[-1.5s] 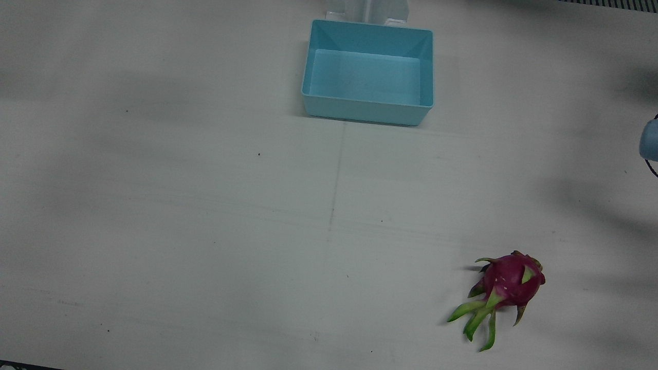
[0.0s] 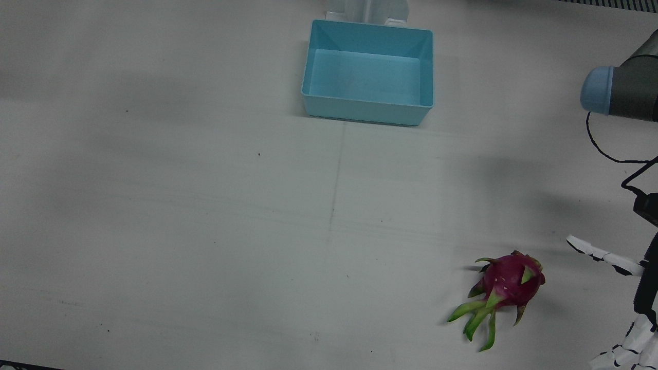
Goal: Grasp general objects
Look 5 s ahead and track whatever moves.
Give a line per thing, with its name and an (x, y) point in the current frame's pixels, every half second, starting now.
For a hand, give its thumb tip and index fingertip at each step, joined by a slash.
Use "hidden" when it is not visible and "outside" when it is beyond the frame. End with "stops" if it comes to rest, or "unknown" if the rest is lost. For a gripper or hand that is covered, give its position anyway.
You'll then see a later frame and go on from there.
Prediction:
pink dragon fruit: (506, 287) (506, 287) (505, 286) (503, 283) (501, 280) (500, 279) (498, 278) (479, 251) (455, 217) (430, 168) (427, 127)
five-fingered robot hand: (569, 238)/(591, 364) (533, 237)/(554, 339) (504, 236)/(525, 318) (502, 237)/(526, 311) (499, 239)/(528, 303) (498, 241)/(530, 295) (499, 242)/(532, 286) (484, 214)/(512, 262) (467, 180)/(484, 231) (445, 132)/(445, 180) (431, 89)/(421, 122)

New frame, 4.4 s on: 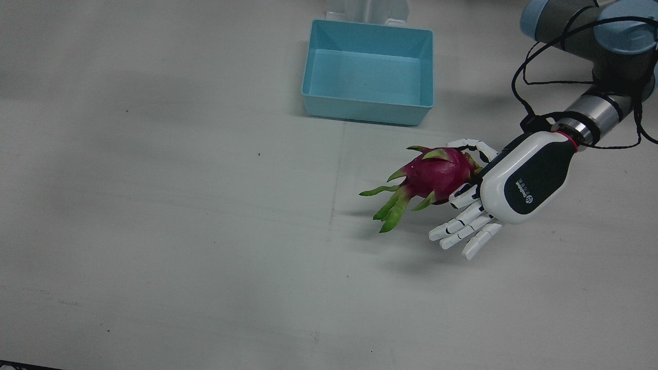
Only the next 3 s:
pink dragon fruit: (431, 180) (428, 139) (424, 98) (397, 70) (353, 61) stops
five-fingered robot hand: (449, 145)/(452, 197) (435, 102)/(428, 139) (421, 59)/(404, 81) (398, 28)/(374, 38) (382, 20)/(352, 34) (429, 41)/(382, 99) (475, 63)/(412, 164)

